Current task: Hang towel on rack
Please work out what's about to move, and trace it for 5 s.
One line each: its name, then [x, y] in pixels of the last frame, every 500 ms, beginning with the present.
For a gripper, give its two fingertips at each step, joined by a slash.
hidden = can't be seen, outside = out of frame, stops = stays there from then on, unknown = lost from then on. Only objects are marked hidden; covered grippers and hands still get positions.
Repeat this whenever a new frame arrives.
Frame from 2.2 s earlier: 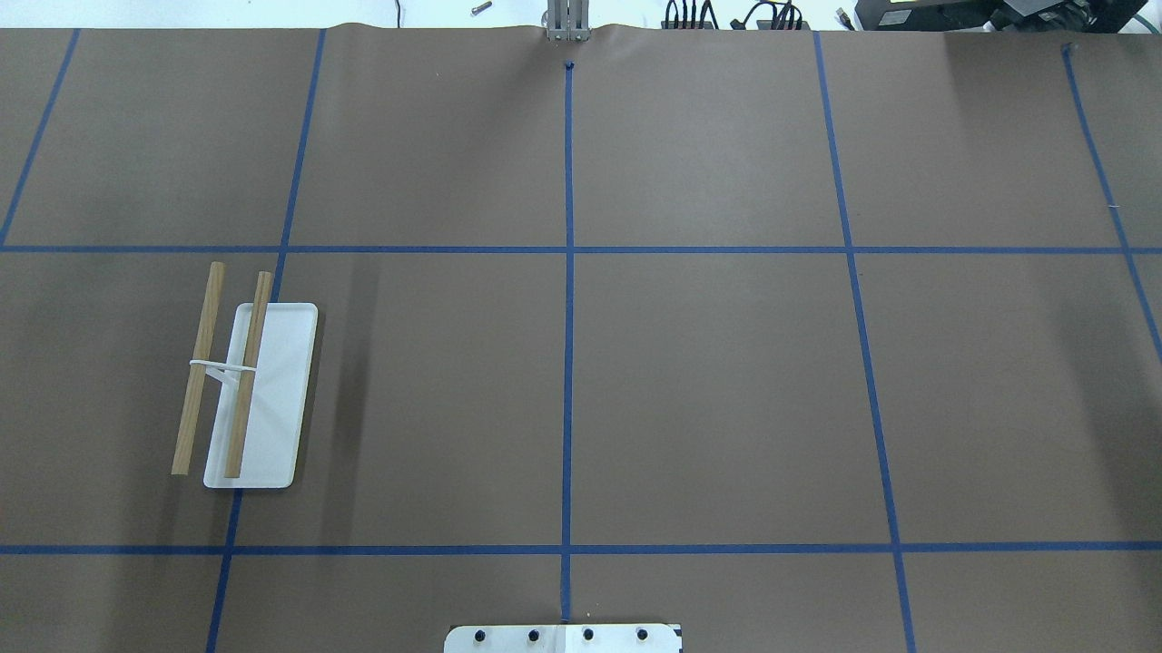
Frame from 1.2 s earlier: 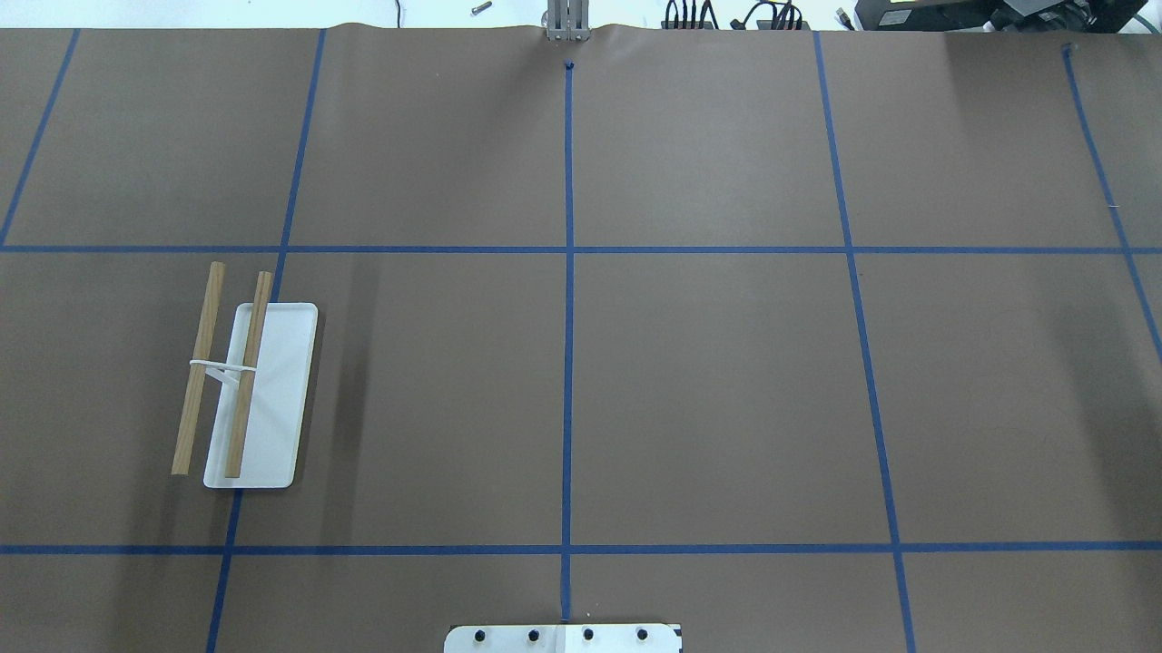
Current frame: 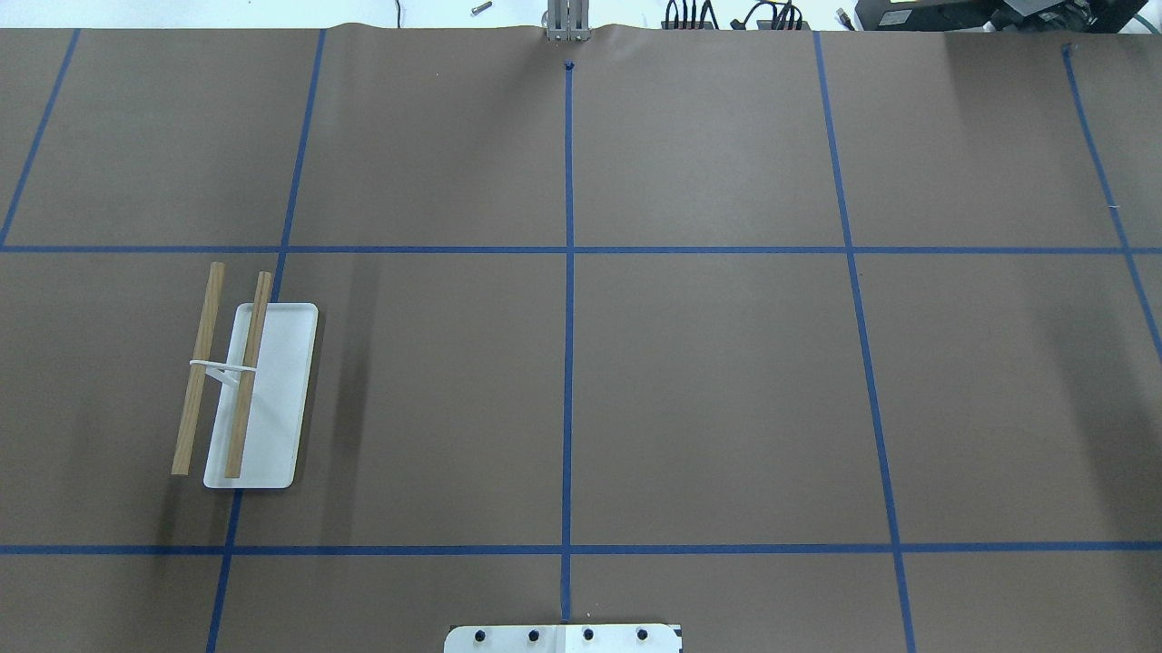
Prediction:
grey and blue towel: hidden hidden hidden hidden hidden hidden hidden hidden hidden [1132, 311] [1063, 182]
robot's right gripper: outside outside outside outside outside outside outside outside outside outside [1146, 120]/[1147, 120]

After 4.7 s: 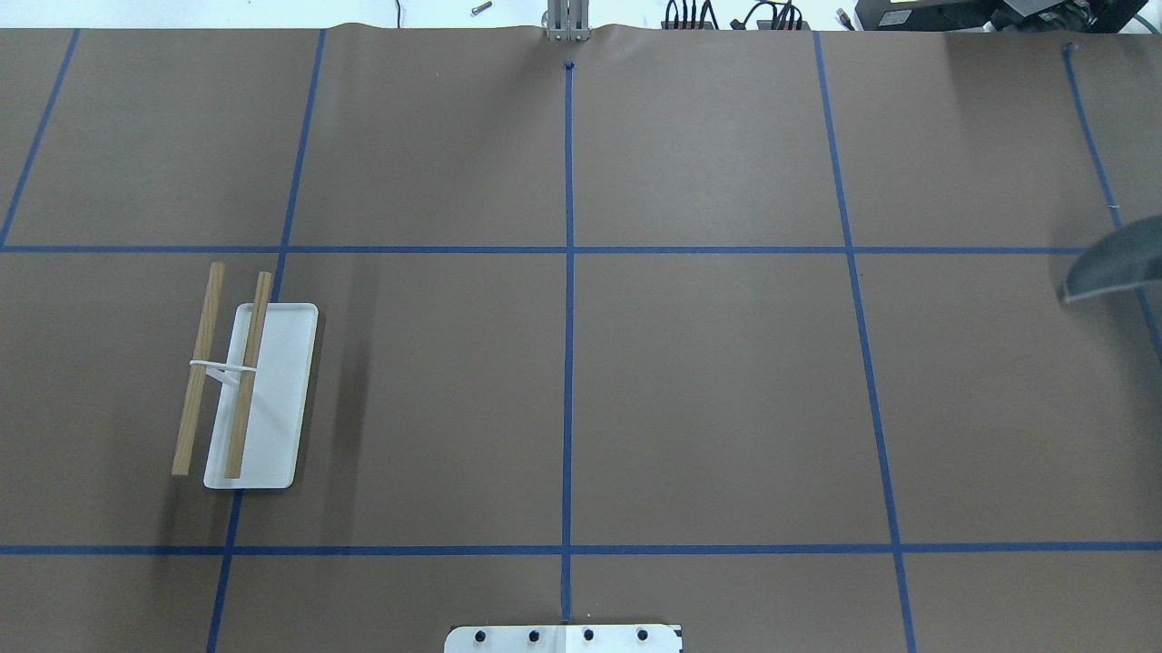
grey and blue towel: [1126, 259] [1031, 144] [888, 104] [697, 114] [624, 143] [567, 168] [555, 181] [563, 184] [556, 185] [545, 191] [523, 209]
robot's left gripper: outside outside [129, 46]/[184, 56] [324, 95]/[387, 65] [464, 133]/[513, 70] [507, 149]/[545, 74] [529, 143]/[553, 96] [543, 130]/[544, 127] [544, 128]/[545, 127] [546, 125]/[546, 124] [514, 145]/[515, 144]
robot's right gripper: outside [1076, 89]/[1077, 89] [876, 57]/[877, 57] [709, 77]/[710, 77] [633, 105]/[634, 105] [559, 122]/[560, 122] [549, 135]/[550, 135] [550, 135]/[552, 135] [547, 141]/[564, 141] [562, 159]/[633, 165] [707, 153]/[781, 151]

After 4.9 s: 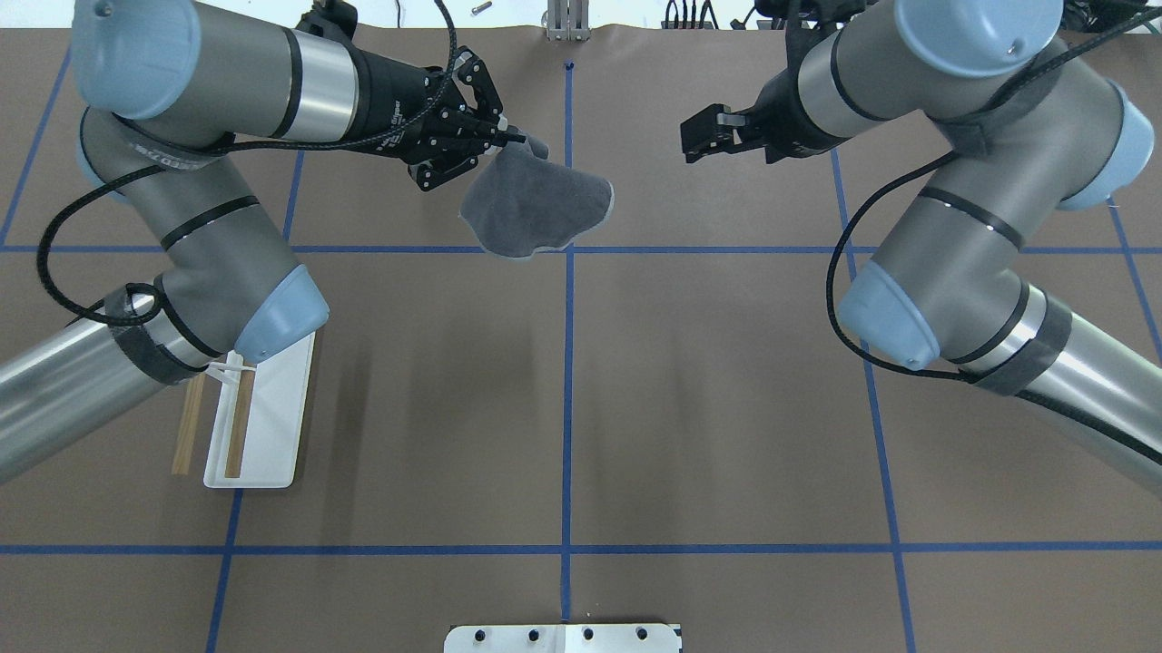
grey and blue towel: [532, 201] [456, 266] [377, 285] [278, 285] [228, 310] [220, 319] stops
robot's left gripper: [520, 140]/[521, 139] [448, 205]/[448, 204] [359, 230]/[360, 230] [262, 234]/[263, 234] [187, 276]/[188, 276] [160, 301]/[164, 299] [120, 301]/[157, 284] [35, 254]/[77, 230] outside outside outside
robot's right gripper: [688, 154]/[762, 154] [848, 155]/[919, 136] [962, 146]/[1026, 116] [1058, 142]/[1121, 111] [1116, 153]/outside [1159, 176]/outside outside outside outside outside outside

